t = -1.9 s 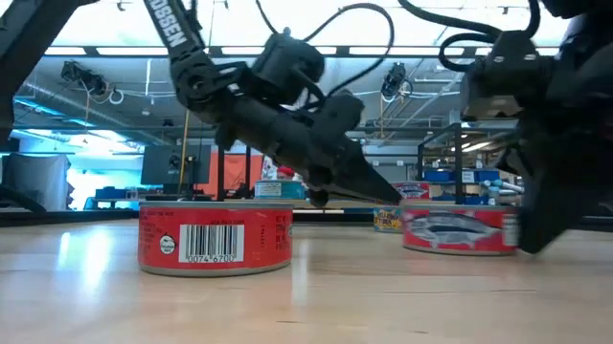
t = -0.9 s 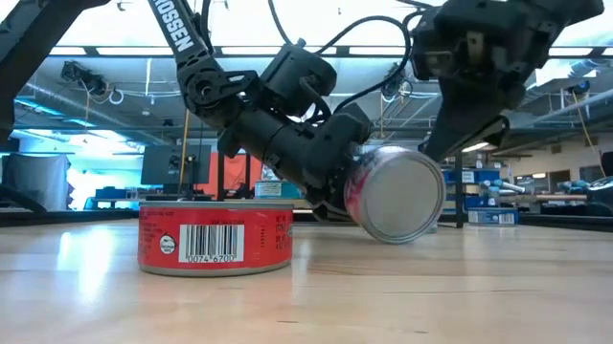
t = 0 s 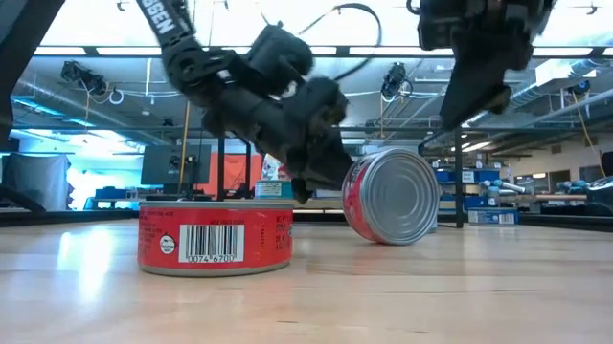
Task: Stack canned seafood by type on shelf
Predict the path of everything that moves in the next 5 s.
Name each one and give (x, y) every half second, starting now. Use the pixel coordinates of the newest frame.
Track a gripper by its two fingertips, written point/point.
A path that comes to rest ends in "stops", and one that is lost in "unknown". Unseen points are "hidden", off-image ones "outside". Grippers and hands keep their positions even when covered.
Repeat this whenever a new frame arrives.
red tuna can: (391, 197) (391, 197) (391, 197) (390, 190) (386, 164) (386, 165) (385, 166) (386, 167) (391, 170) (391, 175) (391, 181)
robot's left gripper: (376, 192)/(376, 192) (335, 202)/(335, 202) (307, 167)/(307, 167) (292, 183)/(292, 182) (298, 174)/(298, 174) stops
robot's right gripper: (445, 119)/(446, 131) (421, 91)/(403, 111) (412, 146)/(388, 157) (409, 170)/(390, 175) (393, 120)/(385, 123) (371, 108)/(371, 100) (378, 145)/(378, 138) (389, 161)/(388, 154) (392, 165)/(391, 158) (398, 173)/(396, 165) (387, 149)/(387, 144)

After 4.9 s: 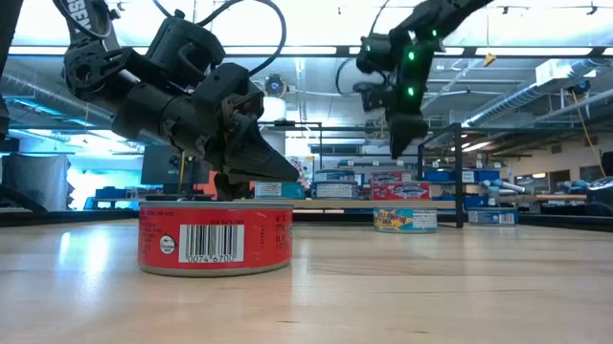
robot's left gripper: (297, 176)/(297, 176) (290, 167)/(290, 166) (264, 196)/(264, 196) (201, 130)/(201, 130) outside outside outside outside outside outside (72, 208)/(72, 208)
robot's right gripper: (394, 159)/(392, 152) (335, 133)/(335, 133) (299, 96)/(299, 96) (362, 33)/(362, 34) (365, 37)/(365, 38) (365, 39)/(365, 40) (367, 29)/(367, 29) (363, 18)/(363, 18) stops

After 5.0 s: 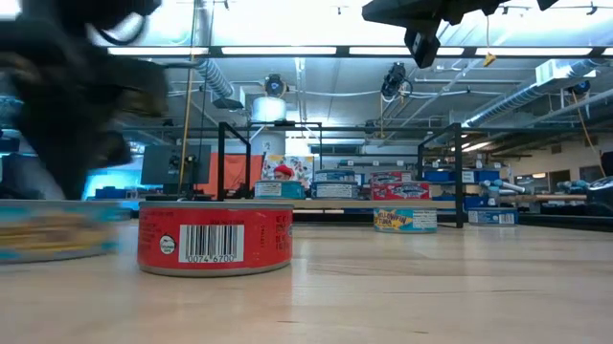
teal yellowfin tuna can: (46, 231) (247, 211) (266, 221) (290, 225) (293, 213) (295, 201) (298, 189) (307, 192) (345, 215) (365, 228) (365, 228)
robot's left gripper: (72, 208)/(72, 208) (240, 181)/(240, 181) (267, 195)/(267, 195) (290, 176)/(293, 172) (297, 222)/(297, 222) (304, 227)/(304, 227) (301, 231)/(301, 231) (299, 232)/(299, 232) (299, 229)/(299, 229) (313, 212)/(313, 212) (336, 229)/(336, 229)
robot's right gripper: (364, 14)/(364, 15) (369, 25)/(369, 25) (372, 23)/(372, 24) (359, 63)/(359, 66) (326, 173)/(326, 173) (303, 204)/(303, 205) (303, 153)/(303, 154) (300, 153)/(300, 153) (300, 158)/(301, 159) (363, 140)/(363, 141) (424, 213)/(424, 213)

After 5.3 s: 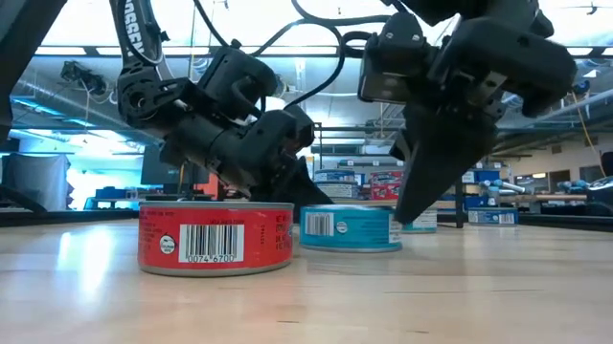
teal yellowfin tuna can: (351, 228) (335, 203) (323, 192) (315, 193) (313, 194) (324, 195) (331, 196) stops
robot's left gripper: (346, 224)/(346, 224) (337, 239)/(337, 239) (336, 239)/(336, 239) (334, 239)/(334, 239) (324, 240)/(324, 240) (315, 234)/(315, 234) (281, 218)/(281, 218) (282, 191)/(282, 191) (265, 151)/(258, 140) (307, 136)/(295, 120) (325, 161)/(312, 152)
robot's right gripper: (404, 219)/(404, 219) (369, 174)/(369, 175) (341, 149)/(341, 149) (320, 147)/(320, 148) (319, 108)/(319, 109) (359, 126)/(359, 127) (351, 175)/(351, 175) (335, 146)/(335, 147) (353, 94)/(353, 96) (397, 63)/(397, 65) (416, 60)/(416, 62)

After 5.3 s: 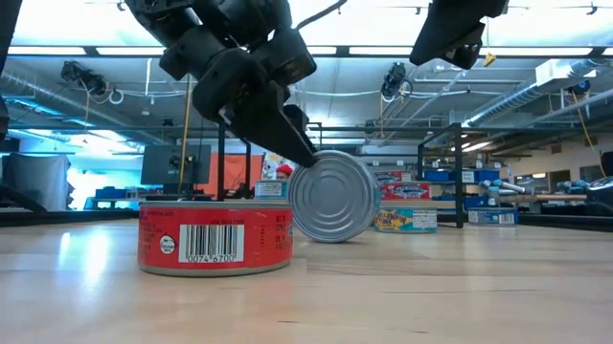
teal yellowfin tuna can: (334, 196) (340, 196) (347, 196) (354, 196) (355, 195) (355, 195) (354, 194) (338, 124) (302, 102) (283, 136) (284, 164)
robot's left gripper: (325, 170)/(312, 163) (329, 175)/(320, 172) (334, 166)/(325, 162) (323, 178)/(309, 172) (342, 162)/(329, 153) (352, 177)/(340, 170) (348, 178)/(342, 176) (338, 107)/(342, 109) (297, 80)/(302, 85) (281, 123)/(285, 130) (285, 149)/(287, 158)
robot's right gripper: (417, 60)/(416, 62) (415, 62)/(415, 64) (418, 60)/(418, 63) (415, 108)/(415, 112) (399, 140)/(399, 142) (373, 129)/(374, 130) (412, 62)/(412, 64) (447, 31)/(447, 32) (447, 22)/(447, 24) (442, 27)/(442, 28) (441, 30)/(441, 31)

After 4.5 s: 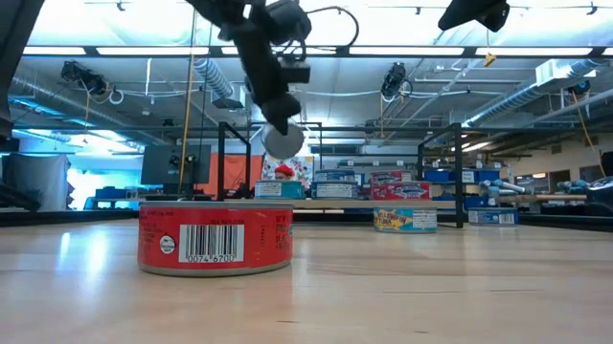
teal yellowfin tuna can: (283, 140) (284, 165) (287, 169) (286, 169) (281, 169) (280, 167) (279, 167) (277, 165) (275, 163) (277, 170) (276, 176)
robot's left gripper: (281, 125)/(285, 132) (285, 151)/(287, 159) (288, 158)/(289, 166) (279, 165)/(278, 174) (272, 166)/(270, 175) (272, 162)/(271, 169) (266, 166)/(264, 172) (266, 166)/(264, 171) (265, 155)/(265, 162) (269, 158)/(267, 167) (268, 163)/(266, 171)

